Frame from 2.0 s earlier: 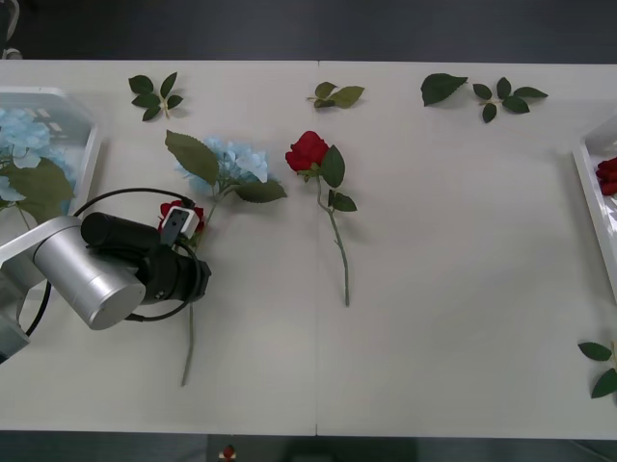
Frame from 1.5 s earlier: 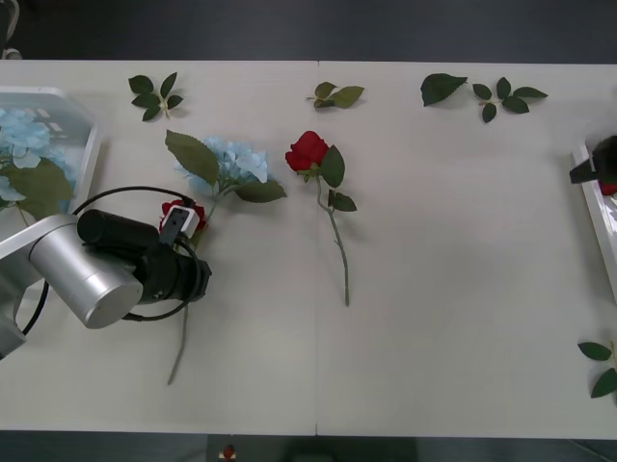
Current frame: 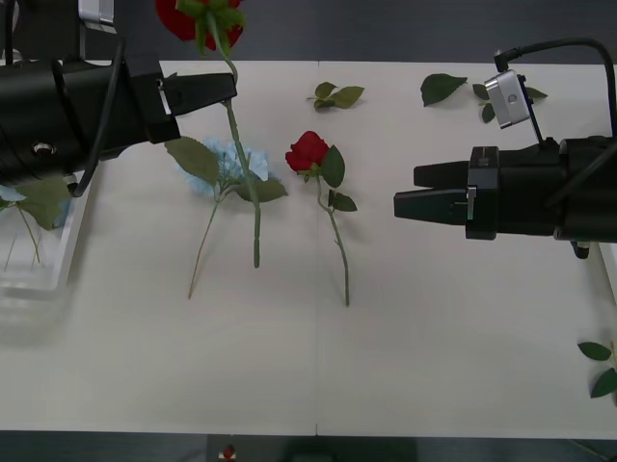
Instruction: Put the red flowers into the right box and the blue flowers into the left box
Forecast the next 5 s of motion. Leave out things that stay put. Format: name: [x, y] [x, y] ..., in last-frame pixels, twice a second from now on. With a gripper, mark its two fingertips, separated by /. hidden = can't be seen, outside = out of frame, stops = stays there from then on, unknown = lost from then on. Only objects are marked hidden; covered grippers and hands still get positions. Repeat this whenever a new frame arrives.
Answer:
red rose with bare stem: [219, 108] [263, 111] [307, 114] [324, 116] [323, 118] [322, 120] [321, 122] [333, 123] [404, 110] [474, 98] [517, 90]
robot's left gripper: [230, 82]/[230, 82] [276, 90]/[276, 90] [341, 118]/[341, 118] [346, 120]/[346, 120] [346, 120]/[346, 120] [346, 120]/[346, 120] [346, 120]/[345, 120] [336, 133]/[322, 123] [254, 177]/[236, 153] [152, 192]/[135, 165] [208, 197]/[179, 178]
robot's right gripper: [395, 200]/[412, 175] [377, 229]/[379, 185] [360, 266]/[357, 215] [334, 269]/[335, 220] [321, 257]/[329, 210] [307, 253]/[320, 207] [311, 232]/[315, 219] [313, 226]/[313, 225] [316, 214]/[316, 214] [415, 183]/[416, 183] [551, 160]/[552, 160]

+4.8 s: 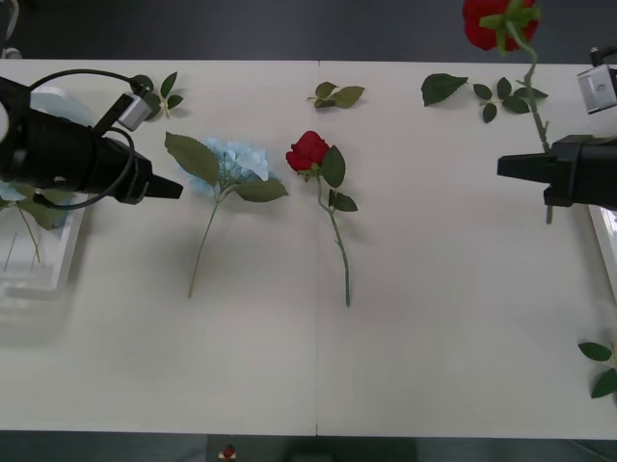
blue hydrangea: [224, 193] [224, 193] [224, 193] [225, 194] [207, 168] [122, 122] [2, 73] hidden hidden [19, 164] [19, 164]
robot's left gripper: [178, 190]/[152, 171] [239, 212]/[207, 193] [230, 217]/[207, 205] [220, 215]/[219, 214] [216, 209]/[216, 209] [78, 125]/[77, 125] outside outside outside outside [18, 169]/outside
robot's right gripper: [499, 164]/[500, 164] outside outside outside outside outside outside [581, 189]/outside [421, 185]/[474, 177] [355, 183]/[407, 181] [324, 179]/[374, 179]

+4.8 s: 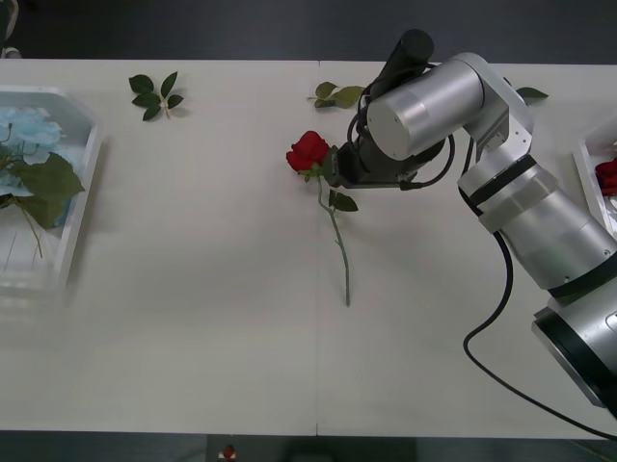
red rose with leaves: [325, 202] [325, 202] [325, 202] [328, 201] [332, 199] [340, 193] [372, 174] [487, 133] [611, 104] hidden hidden
robot's left gripper: outside [112, 177]/[88, 155] [201, 247]/[195, 210] [197, 221]/[205, 190] [151, 177]/[160, 144] [99, 188]/[104, 160] [116, 220]/[123, 184] [144, 239]/[153, 197] [154, 232]/[172, 192] stops
robot's right gripper: [334, 180]/[385, 179] [310, 182]/[359, 182] [303, 190]/[351, 190] [307, 197]/[350, 194] [326, 194]/[328, 194] [326, 195]/[326, 195] [358, 164]/[359, 164] [484, 132]/[484, 132] outside outside outside

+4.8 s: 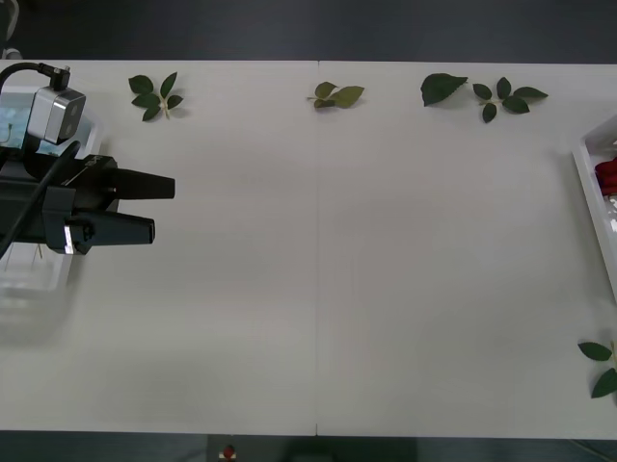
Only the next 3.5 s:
robot's right gripper: outside outside outside outside [564, 116]/[589, 145] [575, 190]/[558, 162] [604, 322]/[551, 226] [602, 293]/[550, 208]

